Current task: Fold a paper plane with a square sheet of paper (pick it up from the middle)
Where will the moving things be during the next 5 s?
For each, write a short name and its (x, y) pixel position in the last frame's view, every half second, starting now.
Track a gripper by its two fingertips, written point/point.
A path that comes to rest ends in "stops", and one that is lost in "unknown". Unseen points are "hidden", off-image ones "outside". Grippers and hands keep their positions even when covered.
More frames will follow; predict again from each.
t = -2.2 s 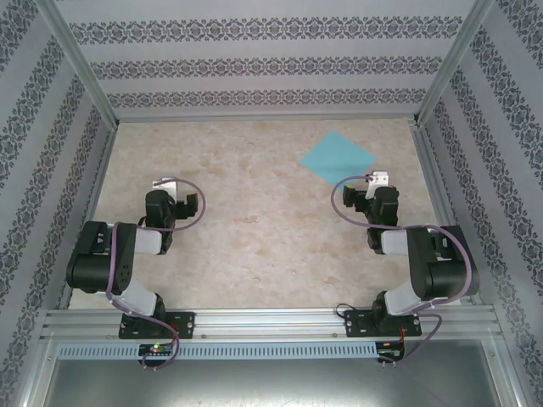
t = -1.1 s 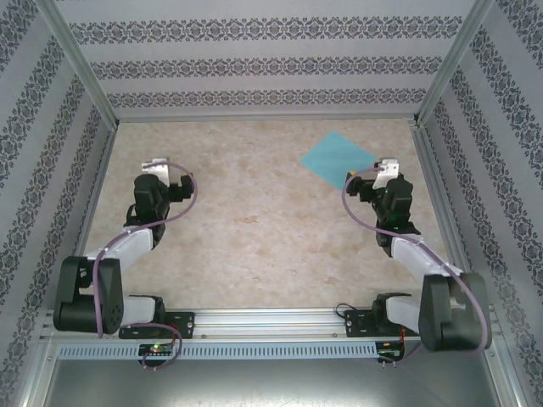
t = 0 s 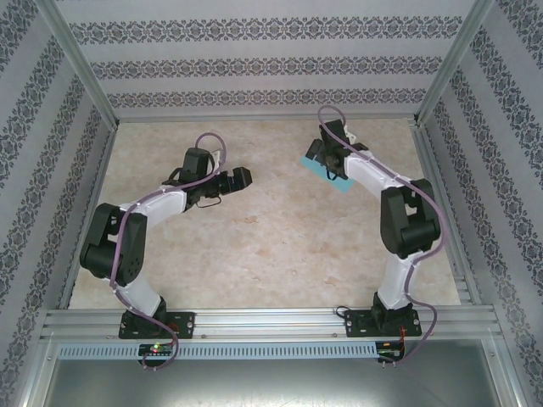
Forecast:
light blue paper sheet: (338, 160) (338, 160) (338, 160) (334, 163) (317, 177) (299, 194) (285, 211) (285, 211) (284, 213) stops
robot's left gripper: (230, 186)/(251, 179) (239, 185)/(259, 178) (238, 188)/(259, 181) (237, 191)/(259, 185) (236, 193)/(257, 188) (222, 199)/(245, 194) (212, 212)/(235, 207) (211, 213)/(234, 208) stops
robot's right gripper: (317, 153)/(341, 167) (324, 154)/(346, 168) (324, 159)/(345, 172) (321, 164)/(342, 177) (307, 184)/(330, 194) (284, 215)/(311, 219) (267, 230)/(295, 234) (272, 206)/(299, 213) (269, 213)/(296, 215) (266, 223)/(293, 218) (268, 219)/(295, 215)

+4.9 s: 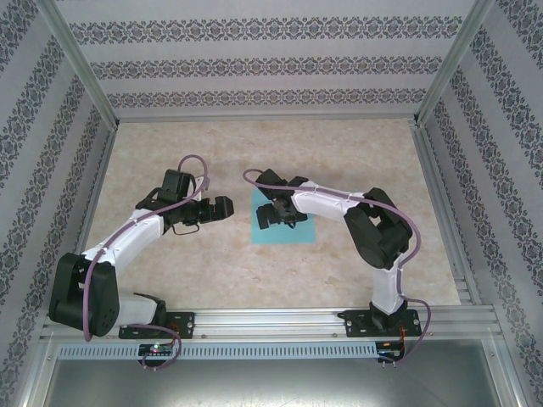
light blue paper sheet: (283, 215) (283, 215) (283, 215) (281, 214) (280, 213) (281, 213) (277, 211) (258, 197) (260, 210) (263, 222) (265, 223)
robot's left gripper: (208, 215)/(232, 210) (208, 215)/(232, 211) (210, 217)/(233, 212) (211, 217)/(234, 212) (211, 218)/(234, 212) (211, 219)/(234, 213) (211, 218)/(234, 213) (201, 200)/(226, 194) (211, 203)/(229, 195) (236, 216)/(247, 211) (249, 220)/(256, 217)
robot's right gripper: (267, 222)/(294, 217) (268, 215)/(294, 216) (269, 212)/(294, 213) (269, 211)/(293, 211) (268, 210)/(291, 210) (272, 209)/(288, 209) (275, 208)/(282, 208) (257, 195)/(262, 196) (255, 208)/(260, 210) (265, 218)/(269, 221) (269, 220)/(274, 223)

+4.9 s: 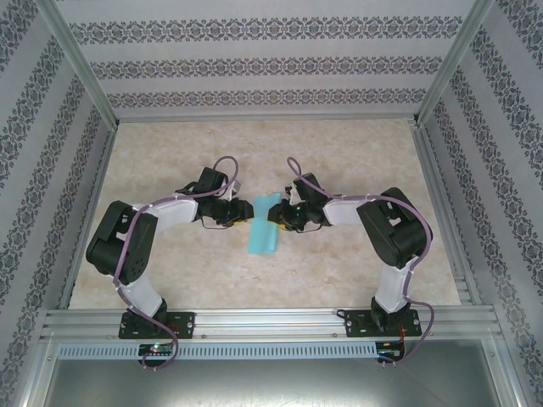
light blue paper sheet: (265, 223) (267, 222) (274, 223) stops
robot's left gripper: (247, 220)/(254, 217) (255, 222)/(261, 220) (256, 223)/(262, 221) (259, 220)/(266, 218) (255, 217)/(263, 215) (251, 215)/(260, 213) stops
robot's right gripper: (268, 220)/(273, 223) (269, 219)/(276, 223) (277, 220)/(289, 224) (286, 222)/(297, 225) (283, 220)/(295, 223) stops

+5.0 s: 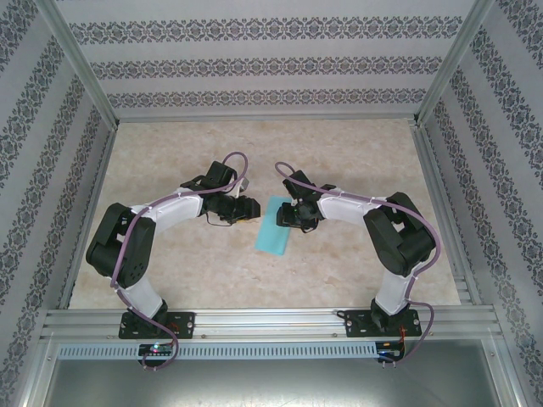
robot's left gripper: (250, 218)/(260, 216) (252, 217)/(261, 215) (254, 220)/(263, 217) (263, 220)/(271, 218) (268, 222)/(272, 221) stops

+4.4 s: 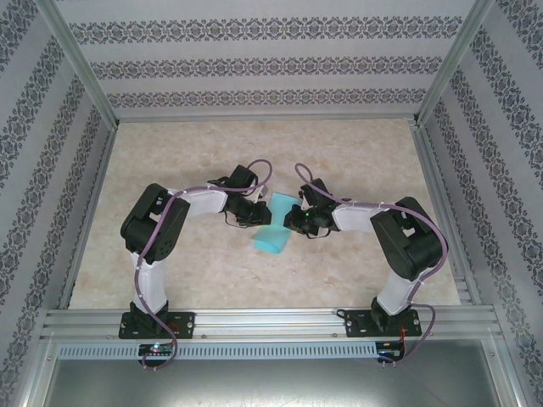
robot's right gripper: (286, 225)/(288, 226) (282, 217)/(283, 218) (287, 218)/(289, 218) (297, 212)/(299, 212) (290, 213)/(292, 213) (296, 205)/(297, 206) (305, 199)/(306, 200) (293, 212)/(294, 212) (287, 225)/(288, 226) (291, 231)/(292, 231) (283, 233)/(284, 233)

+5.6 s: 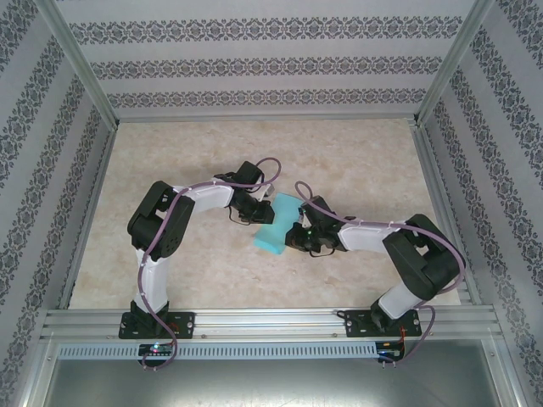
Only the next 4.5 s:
robot's right gripper: (287, 243)/(288, 243) (282, 238)/(283, 238) (279, 245)/(280, 246) (282, 254)/(283, 254) (275, 247)/(276, 247) (280, 253)/(281, 254) (288, 252)/(291, 253) (295, 225)/(302, 230) (289, 219)/(297, 224) (284, 216)/(292, 221)

